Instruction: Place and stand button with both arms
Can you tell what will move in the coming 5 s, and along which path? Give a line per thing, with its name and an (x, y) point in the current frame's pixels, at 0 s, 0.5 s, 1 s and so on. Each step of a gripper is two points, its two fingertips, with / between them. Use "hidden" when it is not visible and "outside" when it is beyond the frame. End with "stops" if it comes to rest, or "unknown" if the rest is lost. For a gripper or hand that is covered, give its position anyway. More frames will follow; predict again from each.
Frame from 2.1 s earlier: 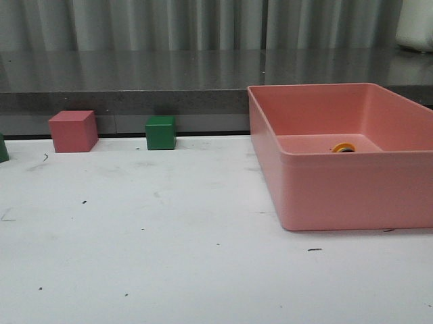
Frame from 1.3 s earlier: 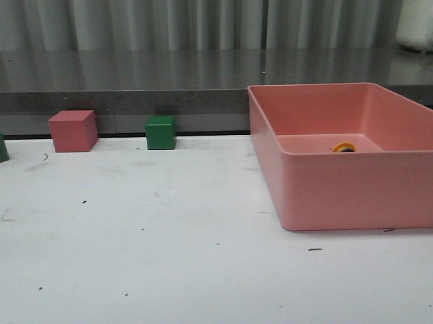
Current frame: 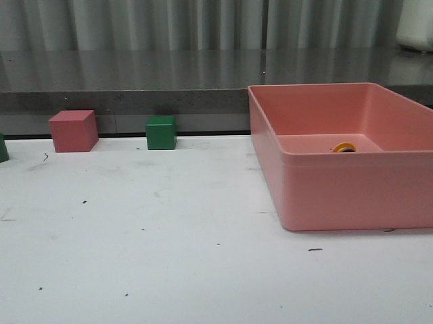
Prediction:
yellow-capped push button: (350, 163) (350, 163) (350, 163) (350, 163) (350, 163) (350, 163) (350, 163) (350, 163) (350, 163) (349, 145) (342, 83)
robot's right gripper: outside outside outside outside outside (382, 22)/(430, 26) (348, 93)/(389, 92) (341, 145)/(380, 141) (335, 171)/(371, 168) (333, 159)/(357, 158) (319, 89)/(344, 89)

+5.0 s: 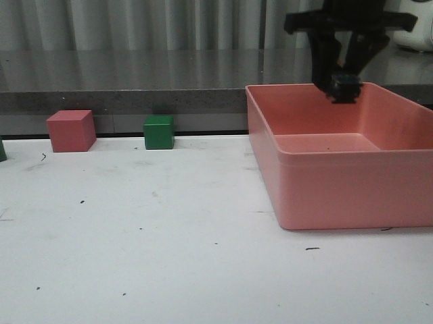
yellow-capped push button: (342, 82) (224, 37) (138, 109) (107, 167) (95, 198) (99, 216) stops
robot's right gripper: (318, 87)/(343, 87) (193, 36)/(222, 36) (105, 108)/(140, 106) (81, 174)/(117, 176) (76, 197)/(109, 203) (80, 216)/(116, 222) (66, 175)/(114, 180) outside outside outside outside

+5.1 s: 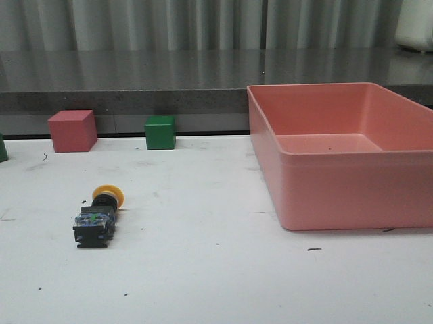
yellow-capped push button: (98, 217) (98, 217) (98, 217) (98, 217) (98, 217) (98, 217) (98, 217) (96, 214) (74, 183) (42, 132) hidden
robot's left gripper: outside outside outside outside/(32, 64) (34, 149)/(89, 149) (68, 178)/(120, 178) (78, 216)/(130, 214) (88, 225)/(119, 224) (87, 191)/(110, 191) (18, 109)/(41, 109) outside

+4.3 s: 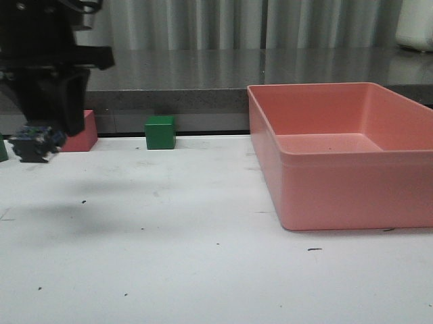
yellow-capped push button: (42, 132) hidden hidden hidden hidden hidden (17, 193) stops
robot's left gripper: (49, 135)/(72, 135) outside/(7, 87) outside outside (4, 154)/(26, 155) (10, 192)/(31, 193) (12, 191)/(35, 192) (5, 200)/(41, 203) outside/(24, 170) outside outside

